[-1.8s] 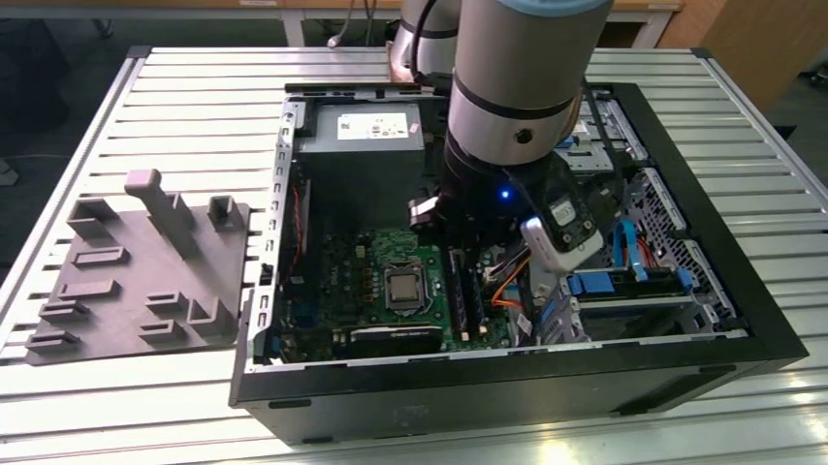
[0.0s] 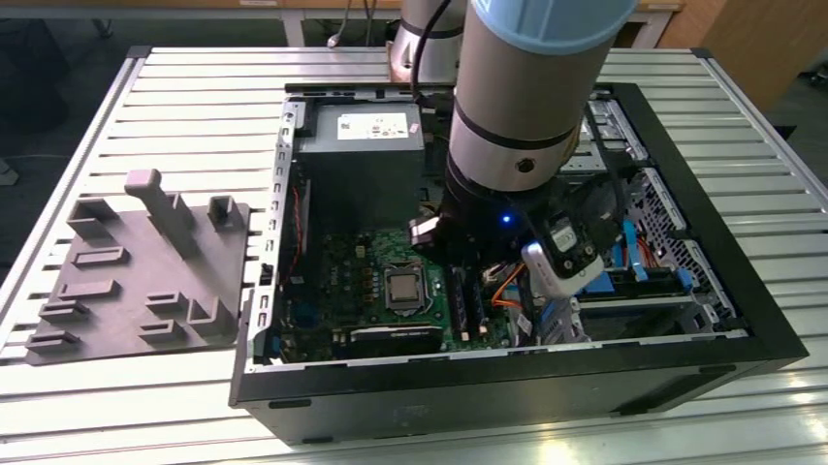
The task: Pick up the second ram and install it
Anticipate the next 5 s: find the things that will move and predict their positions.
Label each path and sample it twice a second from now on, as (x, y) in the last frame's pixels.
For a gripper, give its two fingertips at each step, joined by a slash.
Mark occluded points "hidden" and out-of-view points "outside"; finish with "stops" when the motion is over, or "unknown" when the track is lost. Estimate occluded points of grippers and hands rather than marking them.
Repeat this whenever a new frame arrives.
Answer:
robot gripper: (464, 276)/(472, 276) (466, 282)/(474, 282) (466, 285)/(474, 285) (465, 289)/(473, 289) (464, 292)/(472, 292) (464, 295)/(471, 295) (463, 298)/(471, 298) stops

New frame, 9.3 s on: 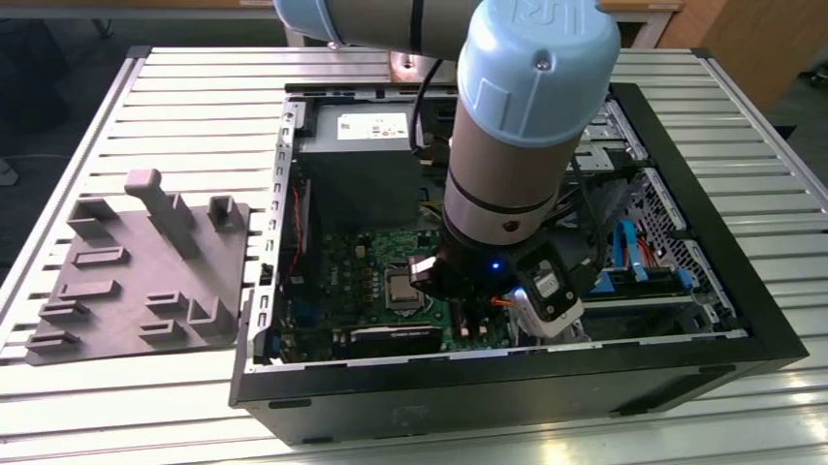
robot gripper: (459, 313)/(467, 313) (460, 308)/(468, 308) (461, 304)/(469, 304) (462, 300)/(470, 300) (464, 295)/(472, 295) (465, 292)/(473, 292) (465, 290)/(473, 290) (464, 287)/(472, 287) (463, 283)/(471, 283) (461, 276)/(469, 276) (459, 270)/(467, 270)

